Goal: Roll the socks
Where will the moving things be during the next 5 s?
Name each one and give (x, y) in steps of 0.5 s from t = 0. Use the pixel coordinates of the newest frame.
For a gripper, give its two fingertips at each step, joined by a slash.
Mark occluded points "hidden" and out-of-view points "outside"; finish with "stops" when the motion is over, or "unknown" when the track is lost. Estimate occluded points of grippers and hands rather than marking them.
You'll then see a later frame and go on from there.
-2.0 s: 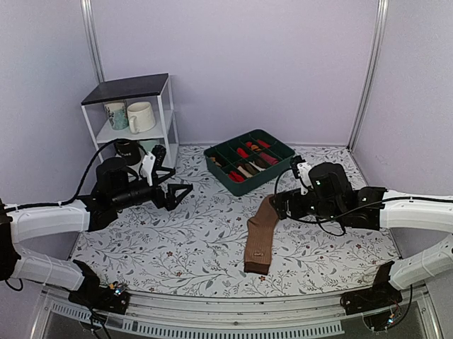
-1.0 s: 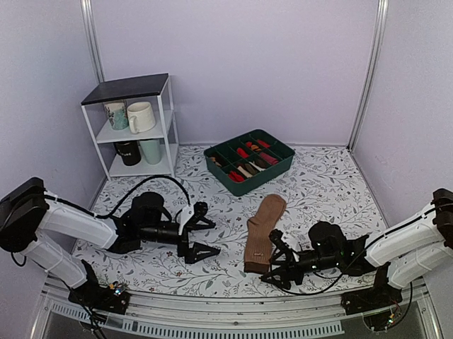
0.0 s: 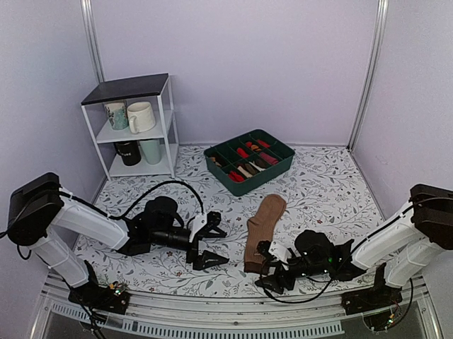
brown socks: (263, 233) (260, 238) (260, 239) (260, 240) (260, 240) (260, 241) stops
robot's left gripper: (226, 236)/(228, 261) (226, 237)/(227, 263) (240, 254)/(233, 281) (239, 265)/(234, 291) (239, 264)/(236, 287) (242, 267)/(240, 280) (245, 274)/(244, 275) (237, 278)/(237, 278) (236, 278)/(236, 279) (237, 278)/(237, 278) (235, 271)/(235, 278)
robot's right gripper: (255, 283)/(262, 264) (256, 273)/(256, 272) (255, 272)/(255, 272) (255, 272)/(255, 272) (255, 273)/(255, 273) (255, 275)/(256, 275) (254, 275)/(259, 271) (259, 277)/(263, 265) (248, 289)/(250, 273) (246, 291)/(248, 279) (252, 278)/(252, 278)

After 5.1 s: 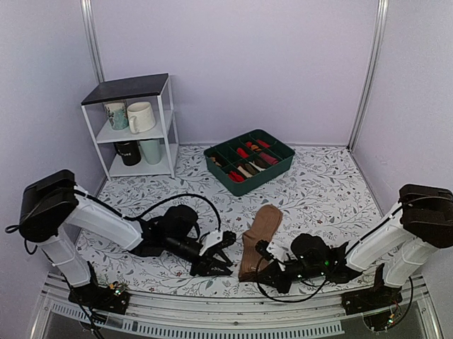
robot's left gripper: (231, 264)/(231, 273) (242, 264)/(239, 275) (249, 270)/(245, 281) (248, 277)/(245, 285) (247, 281)/(246, 282) (241, 283)/(241, 283) (241, 283)/(241, 284) (241, 284)/(241, 284) (238, 260)/(238, 271) (228, 260)/(225, 275) (239, 274)/(234, 288)
robot's right gripper: (256, 278)/(256, 278) (257, 281)/(257, 281) (255, 282)/(255, 282) (255, 282)/(255, 282) (255, 280)/(257, 279) (260, 282)/(262, 271) (250, 296)/(252, 283) (247, 292)/(249, 283) (248, 286)/(248, 285) (254, 282)/(254, 282) (253, 281)/(253, 281)

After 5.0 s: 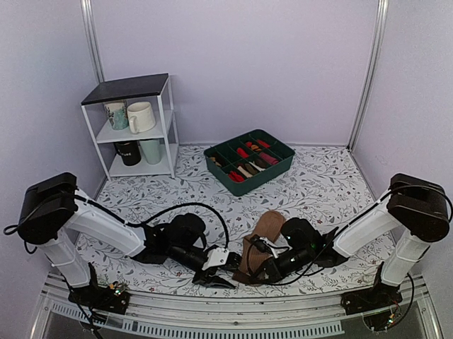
robot's left gripper: (238, 273)/(234, 287) (242, 273)/(238, 287) (241, 272)/(238, 286) (244, 276)/(243, 281) (244, 280)/(244, 281) (238, 284)/(238, 284) (239, 285)/(239, 286) (239, 285)/(239, 286) (234, 268)/(235, 276) (236, 267)/(233, 281) (246, 267)/(242, 284)
robot's right gripper: (253, 281)/(253, 281) (253, 281)/(253, 281) (253, 282)/(253, 282) (254, 283)/(254, 283) (258, 277)/(262, 275) (261, 286)/(264, 275) (246, 292)/(248, 280) (248, 293)/(250, 288) (254, 287)/(254, 286) stops

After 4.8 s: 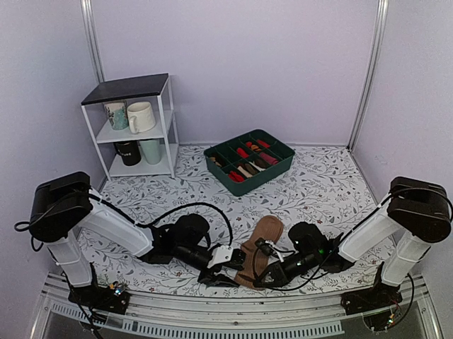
robot's left gripper: (242, 270)/(238, 285) (245, 275)/(241, 288) (245, 282)/(245, 283) (241, 283)/(241, 284) (239, 285)/(239, 285) (239, 285)/(239, 285) (239, 286)/(239, 286) (239, 286)/(239, 286) (238, 277)/(238, 283) (227, 263)/(225, 276) (239, 269)/(234, 284)
robot's right gripper: (256, 286)/(256, 285) (256, 286)/(256, 285) (256, 286)/(256, 286) (263, 272)/(266, 266) (250, 298)/(253, 287) (247, 298)/(251, 285) (251, 292)/(256, 278) (248, 296)/(252, 282) (250, 289)/(251, 286) stops

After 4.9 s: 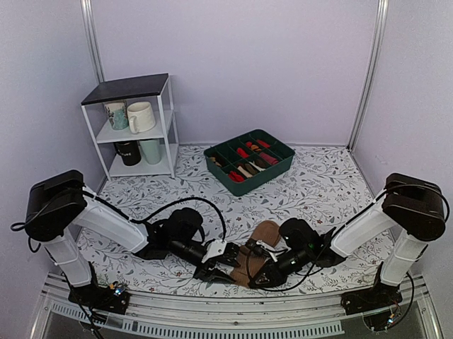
robot's left gripper: (239, 267)/(234, 282) (239, 272)/(235, 286) (240, 274)/(238, 285) (241, 280)/(241, 281) (235, 286)/(235, 287) (234, 288)/(234, 288) (234, 288)/(234, 289) (230, 271)/(231, 280) (226, 256)/(222, 287) (233, 272)/(228, 296) (235, 280)/(233, 289)
robot's right gripper: (251, 287)/(252, 285) (251, 286)/(252, 285) (252, 287)/(253, 286) (252, 286)/(255, 284) (259, 284)/(262, 271) (248, 299)/(251, 281) (246, 294)/(248, 287) (249, 292)/(250, 287) stops

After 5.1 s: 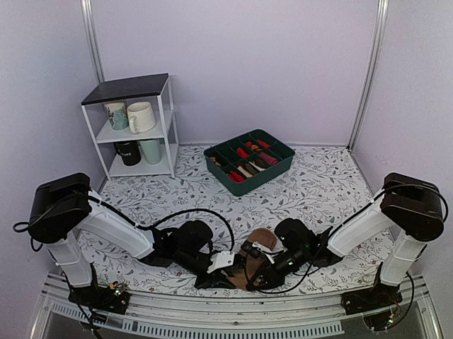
brown socks: (250, 260) (247, 259) (247, 258) (246, 258) (245, 258) (241, 259) (237, 260) stops
robot's left gripper: (235, 282)/(234, 287) (232, 282)/(232, 283) (232, 283)/(232, 284) (232, 284)/(232, 284) (232, 284)/(232, 285) (230, 282)/(230, 284) (215, 264)/(215, 276) (219, 272)/(216, 290) (223, 276)/(221, 294) (228, 279)/(228, 285) (227, 280)/(227, 283)
robot's right gripper: (249, 289)/(250, 287) (253, 282)/(257, 276) (252, 297)/(254, 282) (248, 289)/(252, 273) (242, 293)/(246, 278) (239, 286)/(241, 281) (239, 287)/(240, 282) (234, 285)/(236, 282) (236, 285)/(237, 282) (239, 286)/(240, 284) (253, 271)/(257, 262)

